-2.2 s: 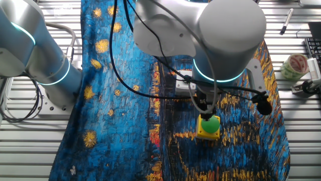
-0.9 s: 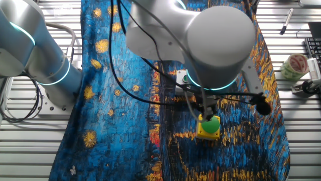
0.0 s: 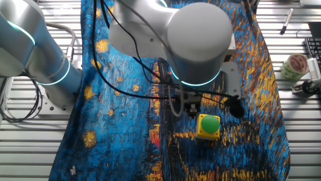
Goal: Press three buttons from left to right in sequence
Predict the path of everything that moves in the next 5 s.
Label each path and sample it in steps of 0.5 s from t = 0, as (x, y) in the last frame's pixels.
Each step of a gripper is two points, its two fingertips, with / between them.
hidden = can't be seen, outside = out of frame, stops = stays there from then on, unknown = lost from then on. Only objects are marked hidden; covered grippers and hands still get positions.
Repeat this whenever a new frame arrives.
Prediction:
gripper: (191, 95)/(192, 112) (189, 92)/(190, 109) (189, 88)/(190, 104) (189, 86)/(189, 101) (191, 82)/(190, 97) (192, 80)/(191, 96) (194, 78)/(193, 93) stops

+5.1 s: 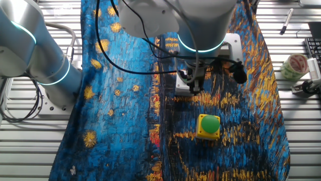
gripper: (193, 79)/(194, 92) (193, 80)/(195, 91) (193, 80)/(194, 91) (194, 80)/(193, 90) (187, 79)/(186, 90) stops

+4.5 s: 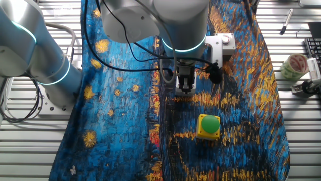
gripper: (188, 79)/(187, 89) (188, 80)/(187, 90) (188, 80)/(188, 90) (188, 79)/(187, 89) (189, 77)/(188, 87) (188, 76)/(188, 86) (188, 75)/(188, 85) (192, 74)/(192, 85) (201, 73)/(201, 83) (209, 72)/(209, 82) (214, 65)/(215, 75)

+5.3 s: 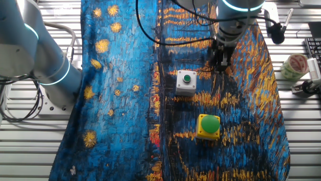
gripper: (217, 62)/(218, 71) (218, 56)/(219, 65) (222, 51)/(223, 60) (225, 46)/(225, 55) (225, 43)/(225, 51) stops

